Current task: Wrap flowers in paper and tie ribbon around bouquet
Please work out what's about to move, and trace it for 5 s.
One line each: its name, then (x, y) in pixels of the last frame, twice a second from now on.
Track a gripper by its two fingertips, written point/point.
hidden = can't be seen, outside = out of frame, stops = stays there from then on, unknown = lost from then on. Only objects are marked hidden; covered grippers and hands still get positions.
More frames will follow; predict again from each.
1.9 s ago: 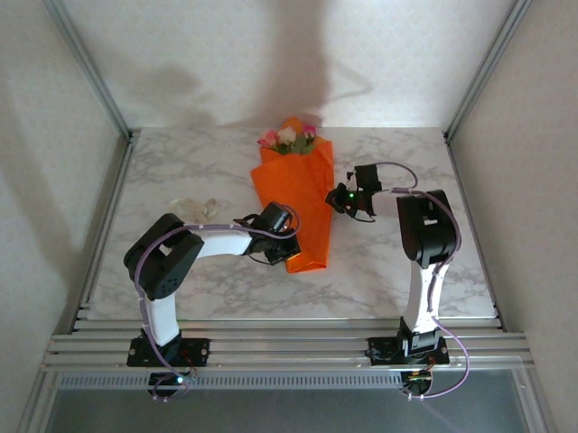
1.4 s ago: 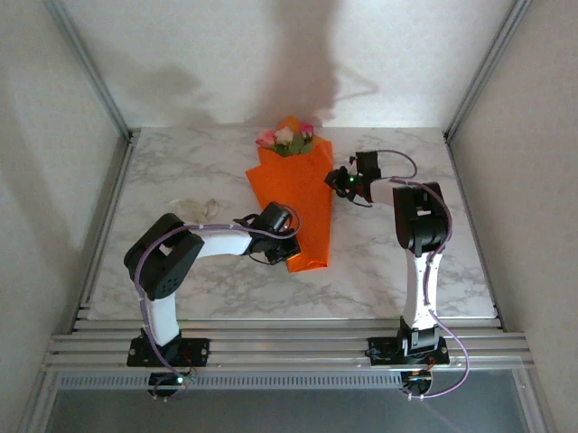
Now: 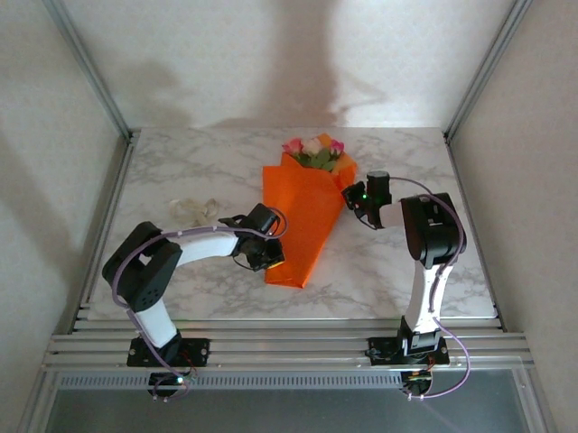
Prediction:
robot's left gripper: (279, 262)/(281, 261) (303, 262)/(303, 262) (303, 264)/(303, 264) (304, 263)/(304, 263) (305, 263)/(305, 263) (307, 262)/(307, 262) (306, 257)/(313, 254) (237, 202)/(244, 193) (173, 250)/(176, 239) (167, 250)/(167, 237) (166, 251)/(167, 237)
robot's right gripper: (343, 193)/(343, 193) (345, 196)/(346, 198) (342, 185)/(347, 193) (349, 180)/(353, 185) (352, 175)/(355, 179) (354, 171)/(355, 172) (362, 153)/(368, 162) (323, 167)/(332, 172) (210, 269)/(222, 256) (196, 261)/(208, 247) (207, 252)/(207, 252)

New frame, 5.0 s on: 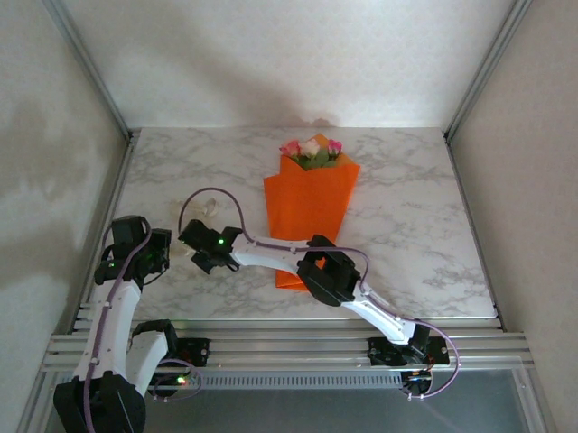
cream ribbon: (194, 219) (235, 197) (289, 208) (300, 209) (312, 210) (315, 212) (312, 214) (318, 230) (325, 249) (332, 268) (331, 272)
robot's left gripper: (166, 251)/(167, 237) (186, 246)/(189, 225) (216, 230)/(223, 210) (227, 210)/(237, 192) (245, 208)/(245, 208) (224, 217)/(224, 217) (251, 235)/(257, 222) (259, 231)/(262, 223) (265, 232)/(265, 232) (263, 264)/(263, 264) (261, 271)/(261, 271)
robot's right gripper: (207, 252)/(207, 252) (290, 156)/(290, 156) (386, 178)/(386, 178) (396, 181)/(396, 181) (421, 183)/(421, 183) (397, 204)/(415, 212) (308, 207)/(323, 220) (316, 214)/(320, 218) (320, 233)/(320, 233) (326, 289)/(334, 297) (322, 250)/(332, 261)

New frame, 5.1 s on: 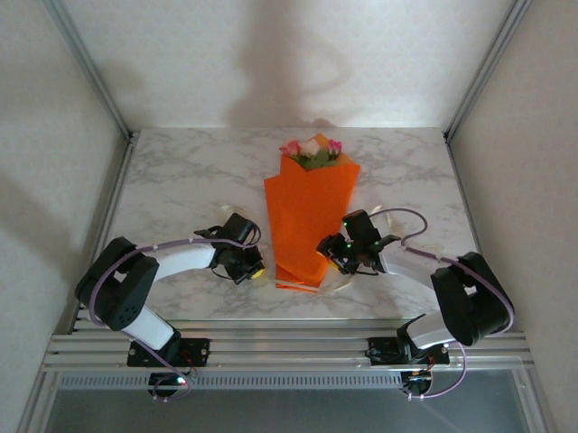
flower bouquet in orange paper: (308, 208) (308, 208) (310, 193) (312, 184) (303, 202) (292, 216) stops
cream ribbon: (331, 272) (331, 272) (332, 271) (334, 268) (330, 248) (315, 229) stops
robot's left gripper: (261, 271)/(261, 271) (260, 274)/(260, 274) (260, 275)/(260, 275) (265, 263)/(265, 263) (257, 208)/(257, 208) (234, 216)/(242, 200) (194, 215)/(202, 196) (196, 217)/(211, 203) (196, 215)/(202, 202) (211, 179)/(218, 172) (205, 209)/(215, 206)
robot's right gripper: (319, 252)/(329, 262) (314, 253)/(322, 262) (307, 243)/(307, 243) (311, 215)/(311, 215) (306, 244)/(306, 244) (300, 249)/(309, 257) (347, 221)/(359, 233) (353, 222)/(364, 233) (361, 221)/(361, 221) (366, 221)/(366, 221) (366, 220)/(366, 220)

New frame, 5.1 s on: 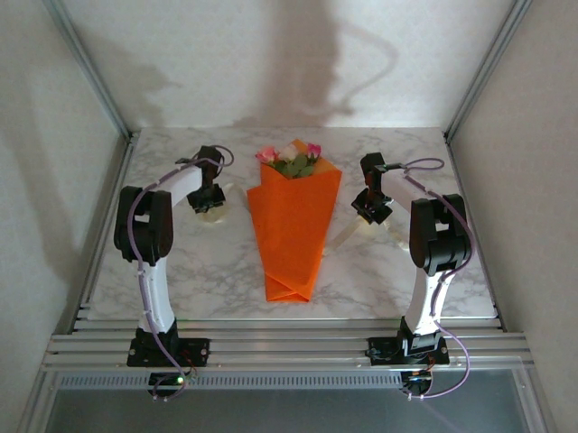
cream ribbon: (312, 229) (312, 227) (313, 227) (312, 227) (312, 227) (311, 228) (311, 228) (311, 227) (310, 218) (307, 198) (307, 207)
robot's left gripper: (204, 209)/(214, 206) (194, 196)/(194, 196) (194, 192)/(206, 185) (218, 197)/(228, 184) (228, 193)/(228, 177) (231, 189)/(231, 189) (230, 188)/(230, 188) (229, 191)/(229, 191) (219, 188)/(219, 188) (225, 170)/(225, 170) (220, 192)/(220, 192)
robot's right gripper: (366, 220)/(366, 220) (371, 217)/(371, 217) (389, 212)/(389, 212) (363, 207)/(373, 214) (356, 206)/(367, 213) (359, 208)/(374, 218) (357, 214)/(370, 225) (363, 212)/(370, 219) (380, 201)/(380, 201) (387, 177)/(387, 177) (397, 188)/(397, 188)

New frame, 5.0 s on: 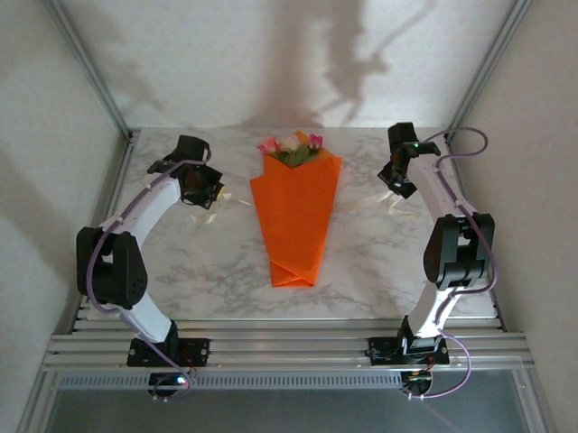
cream ribbon: (307, 207) (309, 210) (311, 214) (313, 216) (316, 215) (318, 211) (322, 207) (325, 207) (320, 206) (316, 205) (308, 204)
robot's left gripper: (220, 192)/(220, 192) (261, 212)/(265, 208) (207, 202)/(218, 182) (206, 222)/(218, 205) (215, 213)/(215, 213) (269, 169)/(269, 169) (326, 193)/(341, 197) (309, 178)/(325, 173) (255, 231)/(262, 213) (259, 208)/(263, 194) (262, 213)/(265, 203)
robot's right gripper: (397, 188)/(397, 188) (400, 208)/(400, 208) (402, 211)/(402, 211) (401, 210)/(401, 210) (400, 211)/(400, 211) (395, 211)/(395, 211) (387, 223)/(387, 223) (386, 224)/(386, 224) (382, 218)/(382, 218) (357, 198)/(357, 198) (284, 181)/(285, 180)

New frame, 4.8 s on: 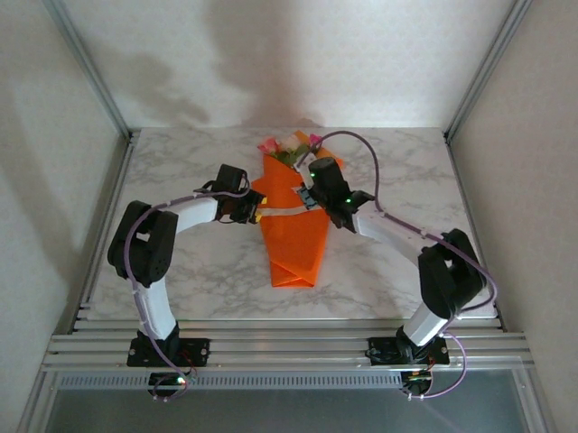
robot's left gripper: (261, 214)/(265, 203) (263, 216)/(265, 209) (262, 215)/(265, 202) (265, 218)/(267, 209) (265, 214)/(265, 214) (270, 203)/(270, 203) (274, 205)/(274, 205) (272, 207)/(277, 195) (257, 213)/(266, 204) (262, 221)/(274, 219) (264, 216)/(276, 214)
robot's right gripper: (308, 182)/(308, 182) (266, 192)/(274, 186) (300, 175)/(307, 174) (285, 179)/(294, 179) (282, 187)/(282, 187) (281, 203)/(281, 203) (281, 202)/(287, 202) (291, 199)/(298, 198) (315, 183)/(322, 183) (334, 186)/(342, 187) (344, 191)/(353, 197)

